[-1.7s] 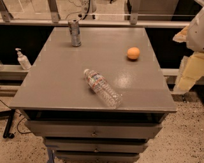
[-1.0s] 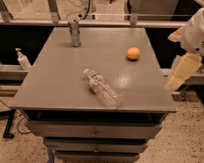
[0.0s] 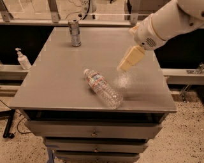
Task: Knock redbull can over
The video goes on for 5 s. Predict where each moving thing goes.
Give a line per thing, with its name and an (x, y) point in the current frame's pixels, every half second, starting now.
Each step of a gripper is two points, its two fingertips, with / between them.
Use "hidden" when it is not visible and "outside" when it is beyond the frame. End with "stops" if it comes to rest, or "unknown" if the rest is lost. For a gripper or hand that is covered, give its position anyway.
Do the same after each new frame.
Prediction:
blue and silver Red Bull can: (75, 33) (75, 33) (75, 33) (75, 33) (75, 33) (75, 33) (75, 33) (76, 33) (79, 32) (84, 26) (90, 28)
robot gripper: (119, 70)/(129, 31) (108, 66)/(123, 29) (96, 57)/(114, 26) (86, 50)/(105, 24) (78, 46)/(98, 22) (71, 43)/(91, 21) (69, 40)/(83, 25) (70, 37)/(79, 28) (74, 35)/(82, 27) (80, 31)/(86, 22) (88, 35)/(92, 24)

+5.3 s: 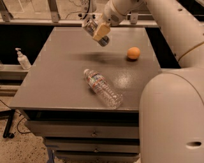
blue and silver Red Bull can: (96, 32) (99, 39) (102, 43) (102, 46) (101, 51) (101, 55) (101, 54) (102, 56) (103, 58) (102, 57) (101, 56)
robot gripper: (94, 39)/(96, 28) (99, 47)/(100, 35) (102, 50)/(102, 39) (103, 53)/(102, 42) (102, 58)/(101, 47) (103, 62)/(101, 50) (103, 61)/(101, 50) (105, 65)/(100, 46) (108, 66)/(99, 44) (109, 66)/(101, 42) (111, 64)/(106, 38)

